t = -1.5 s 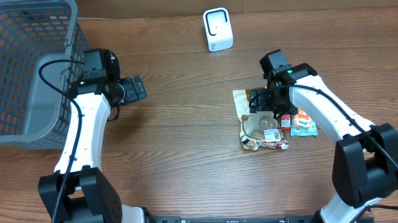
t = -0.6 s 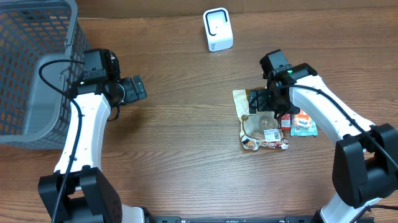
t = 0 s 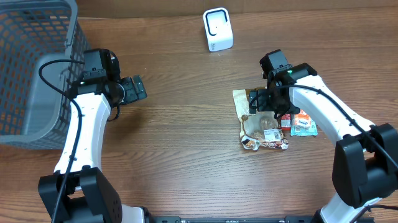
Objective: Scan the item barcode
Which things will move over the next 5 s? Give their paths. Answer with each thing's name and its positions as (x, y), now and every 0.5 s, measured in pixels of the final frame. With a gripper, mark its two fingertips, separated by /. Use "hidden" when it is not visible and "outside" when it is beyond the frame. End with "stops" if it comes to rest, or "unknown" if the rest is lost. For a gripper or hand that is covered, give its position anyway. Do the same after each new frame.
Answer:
robot's right gripper: (253, 112)/(282, 110) (255, 102)/(286, 101) (283, 88)/(319, 86) (324, 130)/(365, 124) (342, 163)/(383, 157) (336, 140)/(374, 133) (319, 123)/(358, 113) (293, 126)/(327, 117) (285, 134)/(318, 123) stops

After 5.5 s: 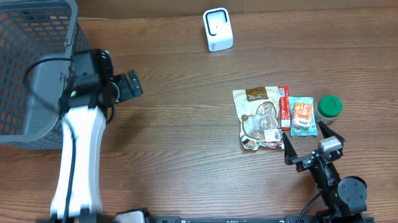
robot's left gripper: (105, 93)/(135, 81) (68, 98)/(108, 85) (82, 124)/(120, 112) (88, 130)/(126, 124) (89, 125)/(127, 123) (112, 127)/(143, 122) (119, 134)/(149, 128) stops

